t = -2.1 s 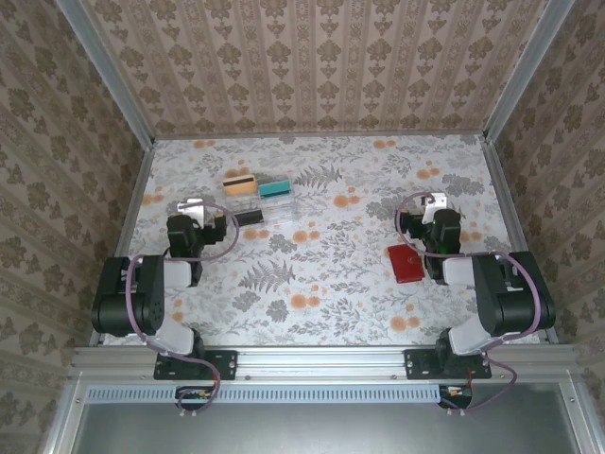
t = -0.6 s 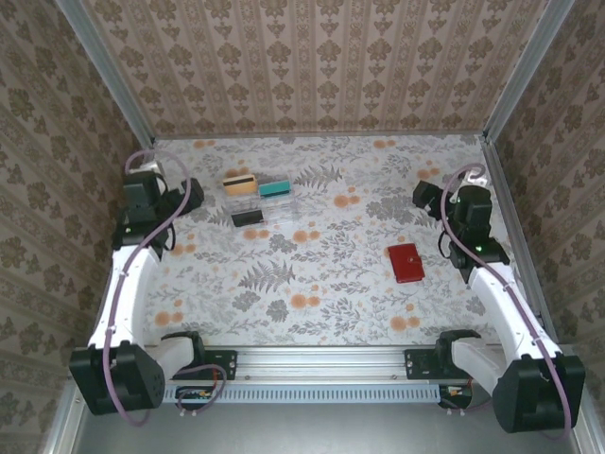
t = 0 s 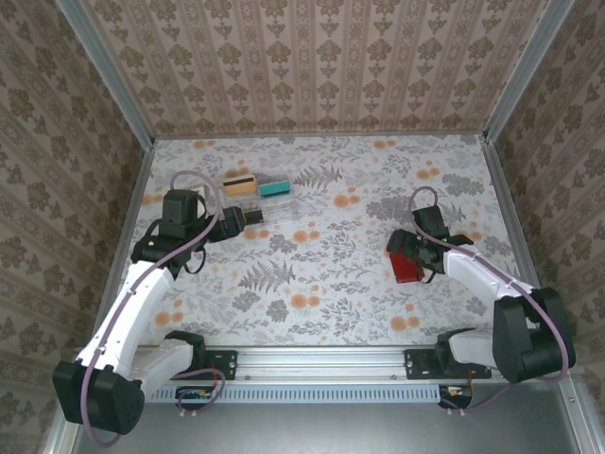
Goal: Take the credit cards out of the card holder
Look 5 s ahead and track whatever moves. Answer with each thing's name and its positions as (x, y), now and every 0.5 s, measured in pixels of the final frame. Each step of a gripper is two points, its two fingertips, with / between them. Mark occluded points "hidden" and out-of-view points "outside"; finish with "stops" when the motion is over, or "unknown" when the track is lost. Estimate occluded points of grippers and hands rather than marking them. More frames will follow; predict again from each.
red card holder: (406, 263) (372, 266) (364, 268) (357, 270) (356, 270) (359, 269) (347, 266) (324, 262) (306, 260) (302, 264) (294, 262)
robot's left gripper: (205, 225)/(237, 216) (208, 226)/(241, 218) (211, 228)/(244, 221) (213, 230)/(246, 223) (211, 232)/(245, 226) (211, 232)/(245, 226) (230, 232)/(251, 226) (295, 247)/(296, 247) (305, 256)/(305, 256) (298, 261)/(302, 260) (247, 225)/(268, 214)
robot's right gripper: (395, 245)/(426, 258) (354, 255)/(385, 262) (344, 258)/(371, 256) (353, 268)/(367, 261) (351, 266)/(362, 261) (363, 262)/(366, 261) (351, 262)/(351, 262) (319, 255)/(319, 255) (314, 255)/(315, 255) (315, 252)/(315, 252) (294, 245)/(294, 245)

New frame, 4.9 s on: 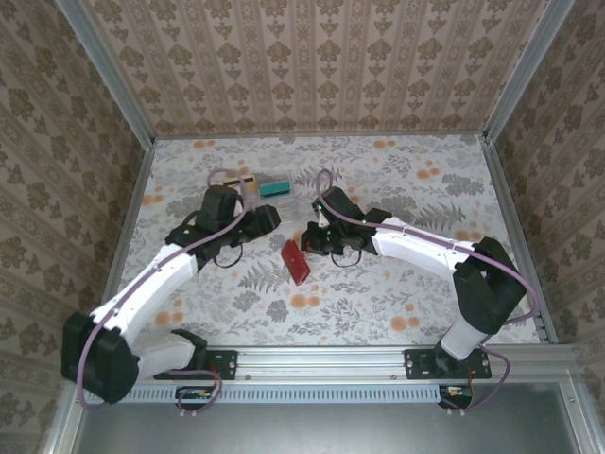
red card holder: (296, 262) (288, 264) (305, 257) (309, 256) (311, 259) (313, 261) (314, 261) stops
robot's left gripper: (254, 228)/(276, 218) (245, 236)/(266, 225) (259, 248)/(281, 240) (262, 252)/(284, 244) (277, 251)/(288, 247) (288, 261)/(299, 257) (302, 261)/(314, 257) (304, 260)/(325, 254) (304, 259)/(325, 253) (294, 251)/(304, 248) (293, 254)/(301, 252)
robot's right gripper: (302, 247)/(303, 247) (306, 242)/(307, 242) (347, 247)/(355, 248) (327, 245)/(342, 248) (335, 251)/(336, 251) (334, 255)/(336, 255) (337, 257)/(339, 257) (338, 258)/(341, 258) (343, 242)/(356, 245) (324, 248)/(330, 248) (319, 261)/(324, 261)

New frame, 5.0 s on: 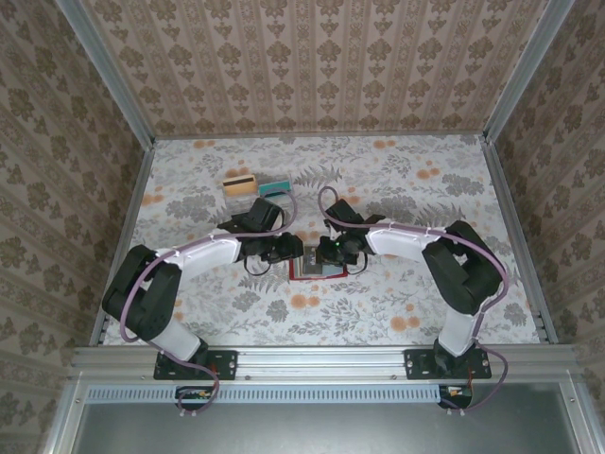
black credit card: (313, 260) (311, 260) (310, 261) (308, 261) (309, 261) (314, 260) (316, 260) (314, 260) (333, 259) (336, 244) (323, 223)
robot's left gripper: (293, 254)/(301, 252) (293, 256)/(299, 255) (296, 261)/(297, 261) (297, 262)/(297, 262) (297, 262)/(297, 262) (297, 262)/(297, 262) (297, 262)/(297, 262) (297, 262)/(297, 262) (296, 262)/(297, 262) (289, 244)/(299, 240) (303, 219)/(309, 213)
robot's right gripper: (319, 261)/(324, 261) (312, 256)/(319, 258) (318, 257)/(323, 258) (317, 258)/(322, 259) (317, 259)/(319, 260) (326, 258)/(326, 258) (321, 258)/(327, 260) (321, 258)/(322, 259) (338, 256)/(338, 256) (341, 243)/(341, 243) (329, 220)/(329, 221)

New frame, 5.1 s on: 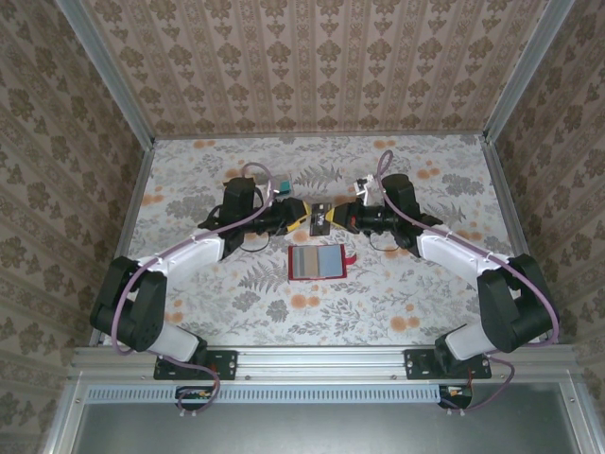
black credit card: (320, 219) (318, 216) (320, 216) (317, 217) (315, 217) hidden hidden hidden (240, 233) stops
robot's left gripper: (304, 219)/(310, 212) (308, 215)/(309, 213) (309, 214)/(309, 214) (310, 215)/(311, 212) (310, 214)/(310, 214) (285, 209)/(285, 209) (257, 209)/(257, 209) (251, 220)/(251, 221) stops
robot's right gripper: (328, 217)/(328, 217) (324, 214)/(324, 215) (323, 214)/(324, 214) (322, 212)/(322, 212) (321, 215)/(332, 227) (330, 218)/(348, 229) (336, 215)/(357, 221) (340, 210)/(362, 217) (341, 205)/(362, 213) stops

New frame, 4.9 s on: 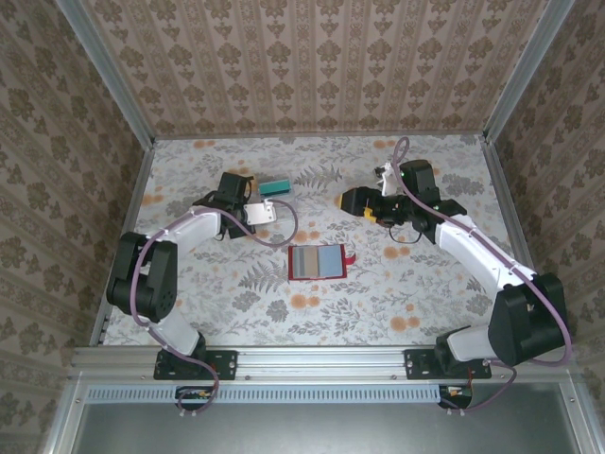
black credit card: (242, 230) (242, 228) (242, 224) (241, 219) (241, 219) (245, 215) stops
robot's left gripper: (248, 219)/(248, 219) (246, 216)/(247, 220) (243, 210)/(245, 216) (242, 208)/(244, 213) (241, 205)/(243, 213) (239, 203)/(241, 211) (238, 199)/(242, 207) (227, 176)/(241, 186) (255, 224)/(267, 222) (289, 251)/(298, 248) (294, 258)/(303, 255)
robot's right gripper: (339, 204)/(360, 212) (338, 204)/(359, 213) (338, 204)/(358, 213) (338, 202)/(358, 211) (338, 202)/(358, 212) (338, 202)/(358, 212) (338, 202)/(357, 212) (325, 217)/(348, 222) (328, 240)/(333, 240) (340, 262)/(342, 262) (340, 266)/(342, 266)

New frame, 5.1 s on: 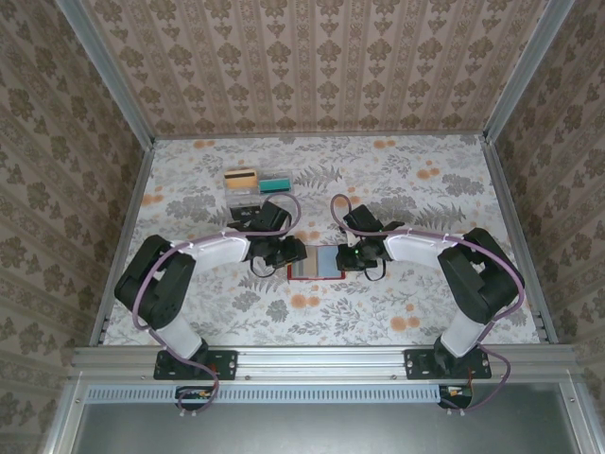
robot's left gripper: (294, 260)/(303, 257) (299, 261)/(309, 257) (303, 259)/(317, 253) (300, 261)/(315, 256) (295, 261)/(300, 259) (294, 265)/(298, 263) stops
robot's right gripper: (340, 266)/(342, 266) (340, 266)/(342, 266) (340, 266)/(343, 266) (342, 260)/(348, 260) (327, 247)/(332, 248) (317, 255)/(321, 256) (318, 260)/(321, 261) (323, 261)/(323, 261) (324, 257)/(329, 260) (322, 257)/(326, 260) (321, 258)/(324, 260)

